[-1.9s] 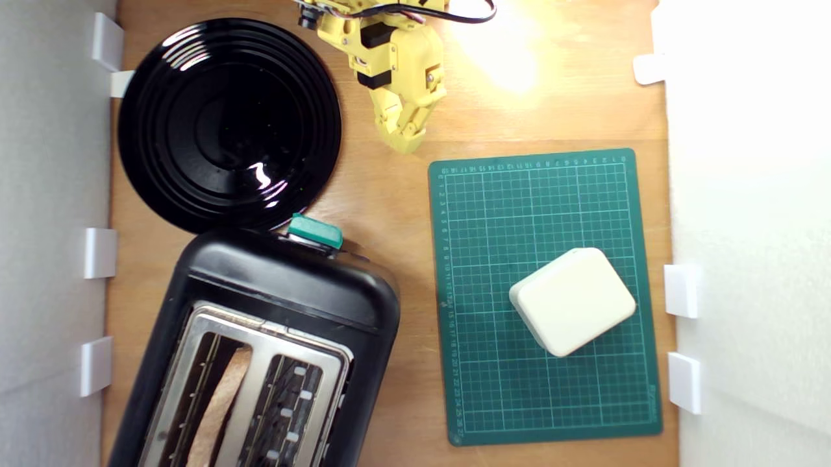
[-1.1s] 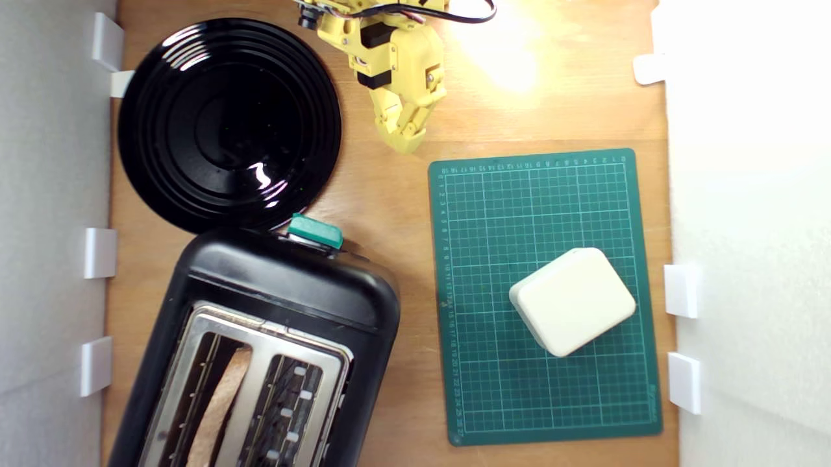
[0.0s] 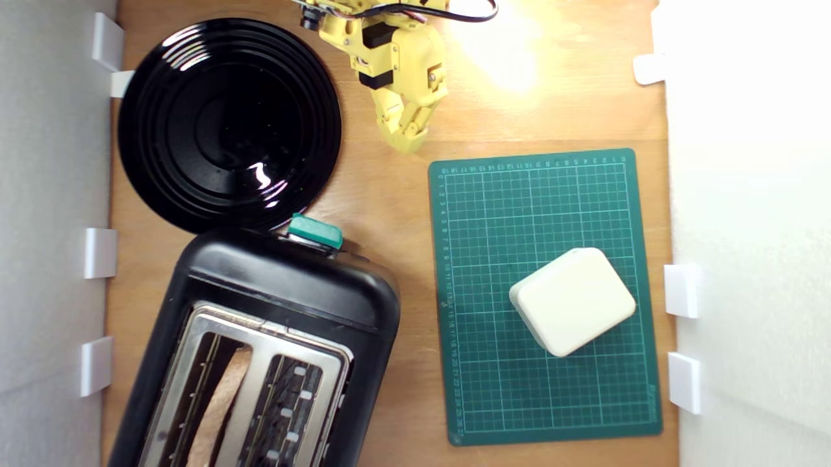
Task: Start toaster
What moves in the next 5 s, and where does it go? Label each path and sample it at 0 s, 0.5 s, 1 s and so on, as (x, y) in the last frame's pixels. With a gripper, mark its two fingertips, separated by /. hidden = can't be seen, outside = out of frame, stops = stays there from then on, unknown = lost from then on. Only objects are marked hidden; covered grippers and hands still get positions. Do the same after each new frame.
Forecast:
yellow gripper: (399, 149)/(406, 152) (396, 143)/(405, 147) (370, 161)/(381, 164) (335, 181)/(348, 184) (317, 208)/(329, 211) (313, 231)/(325, 234) (315, 223)/(326, 226) (313, 232)/(324, 236) (305, 235)/(315, 239) (306, 237)/(316, 240) (311, 238)/(321, 242)

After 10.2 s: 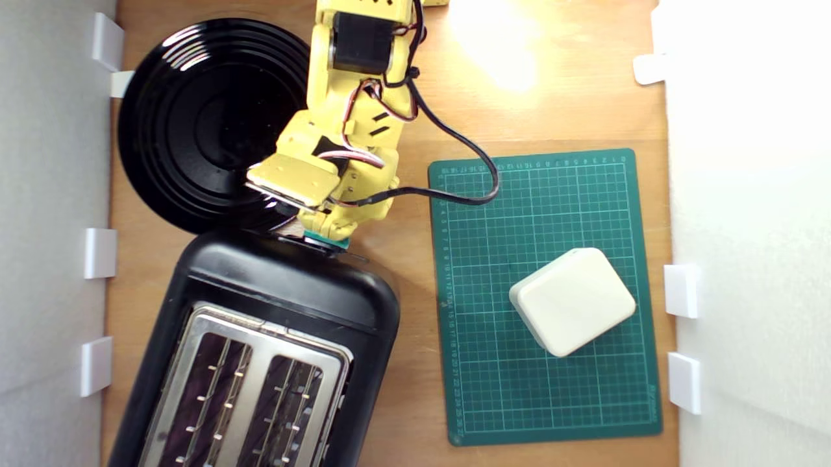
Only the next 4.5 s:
yellow gripper: (325, 235)/(335, 239) (334, 235)/(344, 240) (374, 169)/(384, 173) (380, 163)/(391, 166) (386, 157)/(396, 160) (385, 153)/(395, 157) (384, 149)/(393, 153) (388, 149)/(397, 153) stops

